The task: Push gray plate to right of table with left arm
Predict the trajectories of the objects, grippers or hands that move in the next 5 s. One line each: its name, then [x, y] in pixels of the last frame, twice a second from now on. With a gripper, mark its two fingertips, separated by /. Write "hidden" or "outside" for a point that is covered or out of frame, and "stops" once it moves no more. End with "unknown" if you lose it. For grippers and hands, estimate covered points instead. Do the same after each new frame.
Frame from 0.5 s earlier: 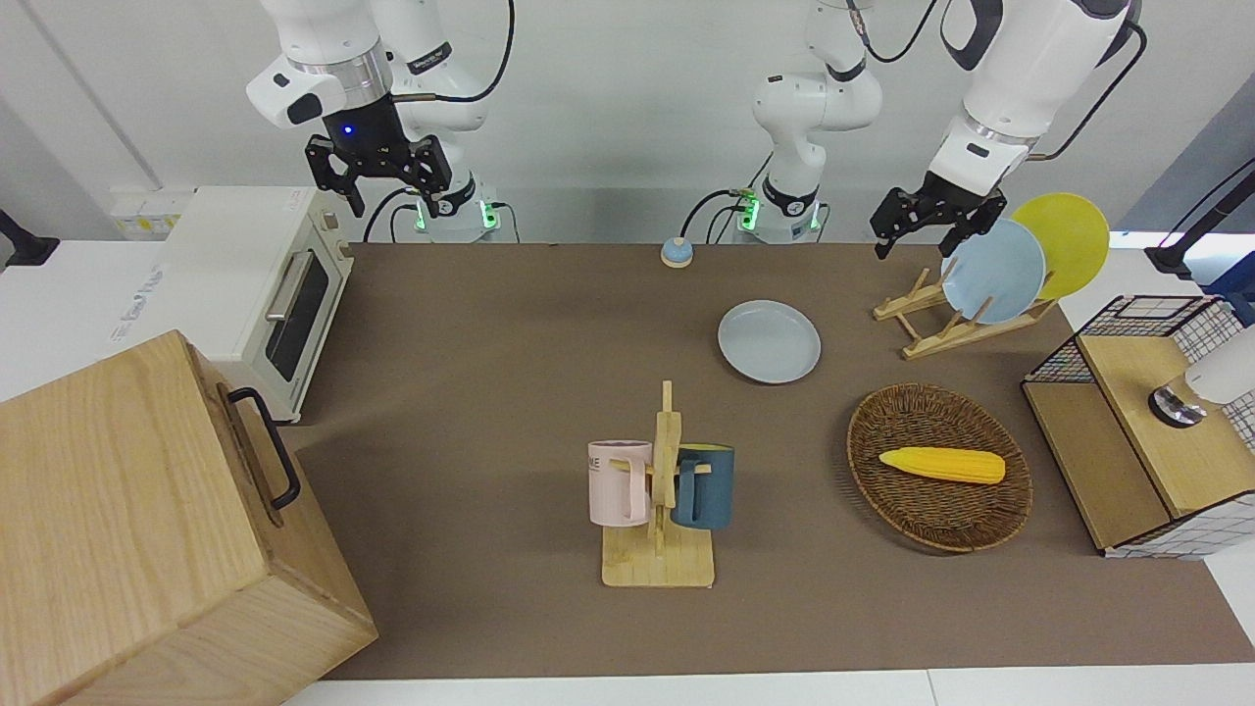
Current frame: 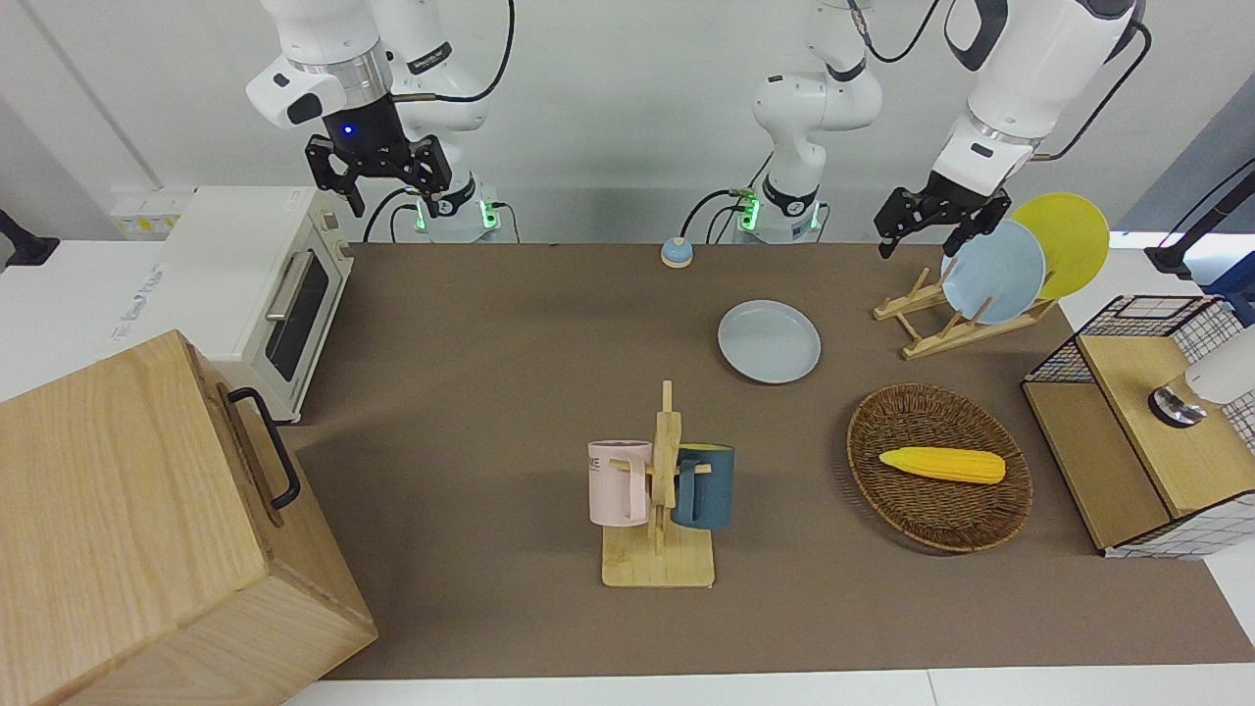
gray plate: [769, 341] [769, 341] [769, 341] [769, 341] [769, 341] [769, 341] [769, 341] [767, 342] [766, 343] [738, 341] [694, 337]
robot's left gripper: [886, 254]/[945, 252] [887, 256]/[945, 254] [881, 274]/[936, 270] [854, 295]/[905, 293] [824, 316]/[869, 313] [804, 325]/[845, 322] [802, 327]/[839, 325] [806, 335]/[825, 333] [807, 336]/[808, 336] [788, 337]/[789, 336] [734, 327]/[735, 327]

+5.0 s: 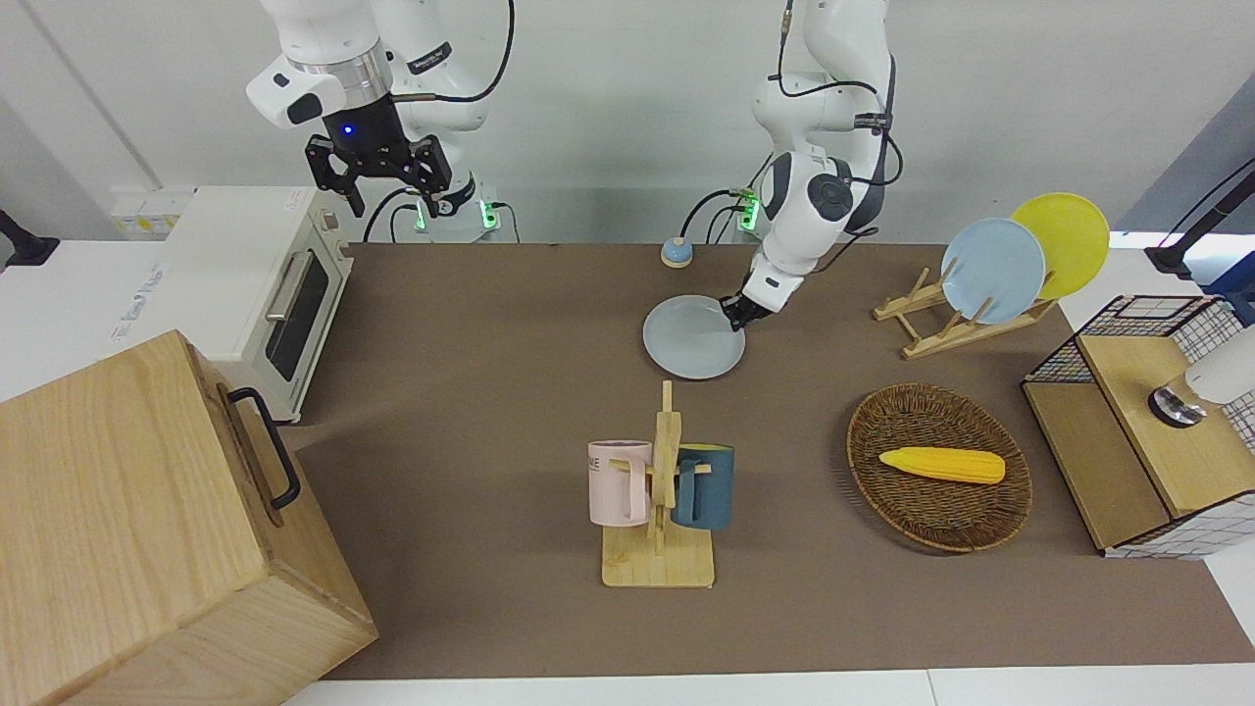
gray plate: [694, 337] [650, 335] [607, 335] [578, 343] [567, 342] [553, 343] stops
robot's left gripper: [734, 327]/[735, 327] [691, 321]/[692, 321] [651, 326]/[652, 326] [623, 333]/[624, 333] [613, 333]/[614, 333] [592, 336]/[594, 336] [572, 338]/[601, 338] [593, 335]/[635, 332] [657, 333]/[700, 328] [764, 311]/[812, 300] [848, 290]/[897, 281]

